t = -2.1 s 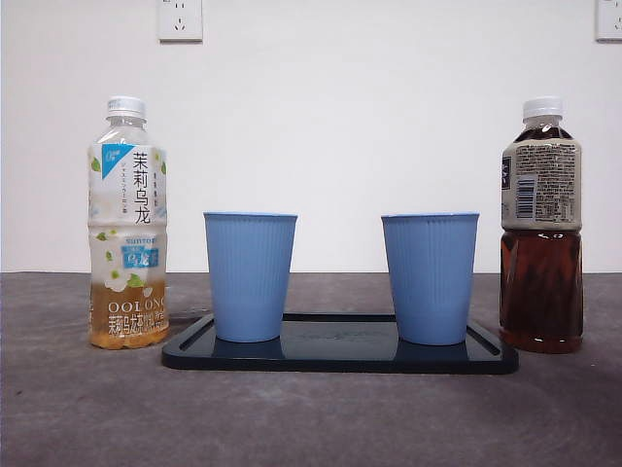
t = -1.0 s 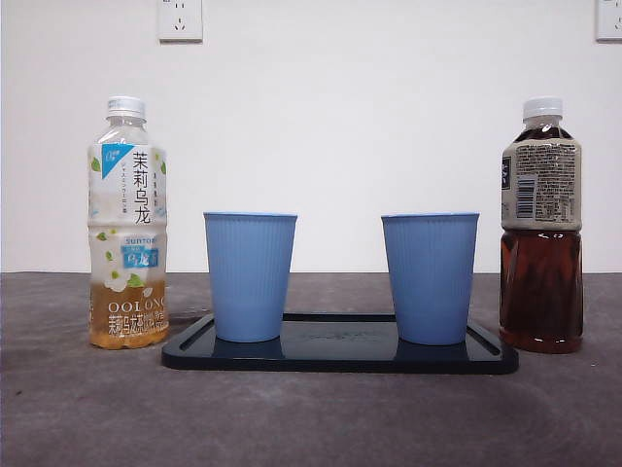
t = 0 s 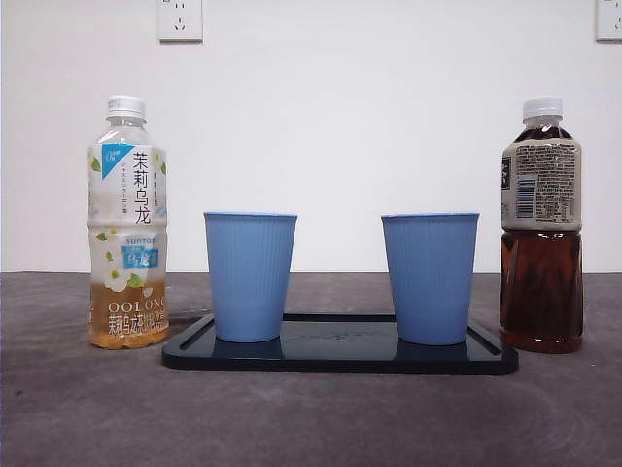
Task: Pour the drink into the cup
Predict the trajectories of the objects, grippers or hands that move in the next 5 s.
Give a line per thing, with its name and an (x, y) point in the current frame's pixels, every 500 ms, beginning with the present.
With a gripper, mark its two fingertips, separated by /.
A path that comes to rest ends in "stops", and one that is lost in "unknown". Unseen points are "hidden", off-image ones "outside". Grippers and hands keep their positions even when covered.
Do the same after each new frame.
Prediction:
dark tea bottle: (541, 230) (541, 230) (541, 230) (541, 230) (541, 230) (541, 230) (544, 229) (559, 221) (584, 177) (586, 146) (581, 145)
right gripper: outside outside (609, 82)/(620, 120) (574, 171)/(620, 198) (530, 214)/(601, 237) (504, 238)/(572, 256) (497, 254)/(557, 267) (517, 246)/(547, 255) (555, 209)/(582, 219) (589, 178)/(604, 188) (615, 172)/(614, 182)

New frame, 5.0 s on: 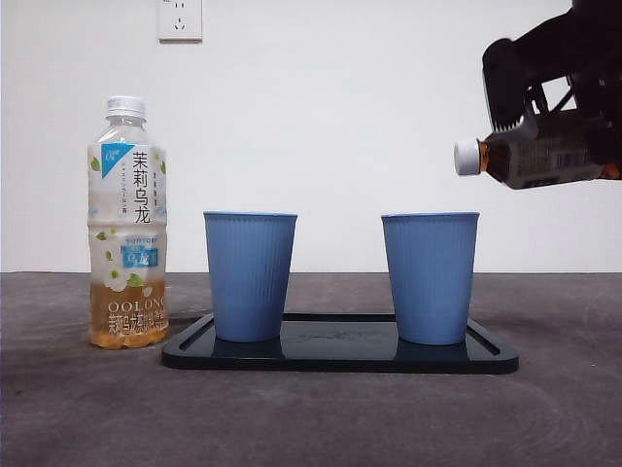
dark tea bottle: (581, 145) (571, 136) (572, 137) (570, 124) (568, 114) (548, 174) (537, 211) (534, 229) (543, 229) stops
right gripper: (616, 171)/(614, 182) (611, 157)/(608, 162) (612, 158)/(609, 163) (591, 149)/(597, 157) (549, 150)/(569, 158) (512, 206)/(534, 207) (500, 240)/(524, 240) (494, 257)/(525, 257) (501, 256)/(563, 251) (545, 191)/(609, 181) (549, 60)/(616, 130)

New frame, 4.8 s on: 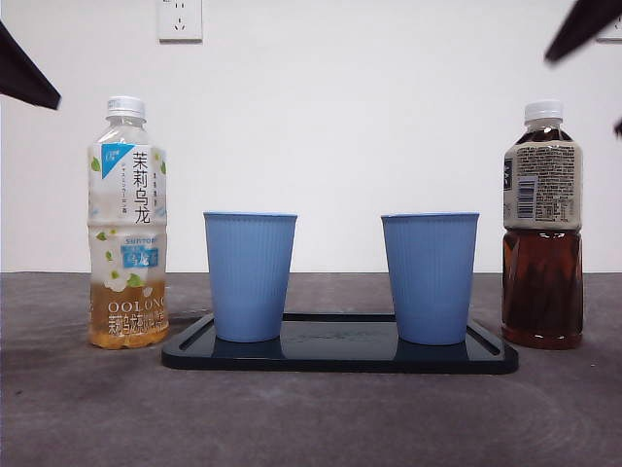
white-labelled oolong tea bottle: (127, 228) (127, 228) (127, 228) (127, 228) (113, 226) (70, 189) (79, 127) (92, 143) (113, 140) stops
left gripper: (58, 102)/(0, 142) (123, 180)/(42, 207) (154, 243)/(77, 261) (170, 256)/(101, 269) (153, 263)/(115, 270) (93, 238)/(58, 241) (66, 177)/(44, 179) (54, 184)/(41, 183) (72, 176)/(63, 173) stops

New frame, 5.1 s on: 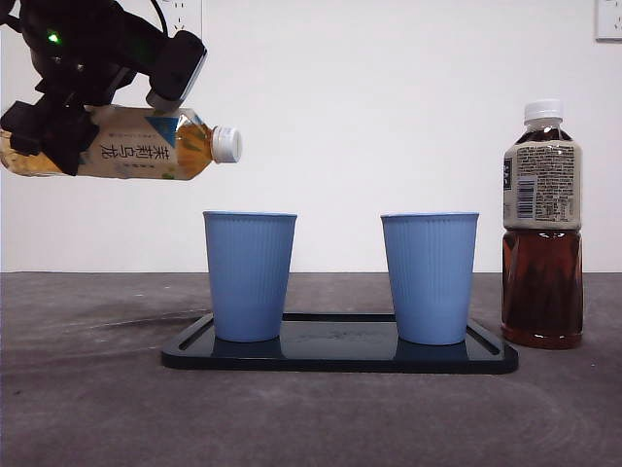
white-labelled oolong tea bottle: (116, 142) (111, 147) (112, 147) (115, 122) (106, 106) (104, 118) (118, 169) (131, 206) (129, 225) stops
left gripper: (73, 174)/(66, 172) (64, 179)/(58, 176) (66, 179)/(60, 176) (97, 167)/(82, 165) (122, 151)/(96, 153) (139, 163)/(103, 170) (157, 213)/(120, 219) (168, 247)/(133, 251) (165, 264)/(130, 267) (167, 271)/(120, 274) (163, 272)/(94, 275)

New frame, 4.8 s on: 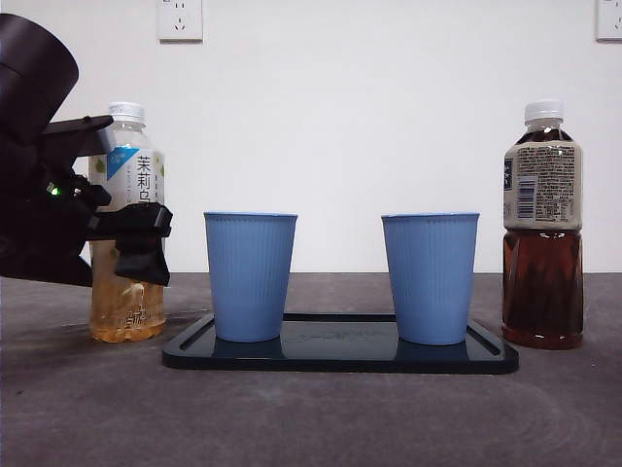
left gripper: (168, 281)/(103, 283) (154, 257)/(79, 260) (131, 216)/(48, 223) (100, 119)/(22, 154) (84, 0)/(26, 69) (79, 0)/(22, 25) (87, 0)/(31, 12) outside outside outside outside

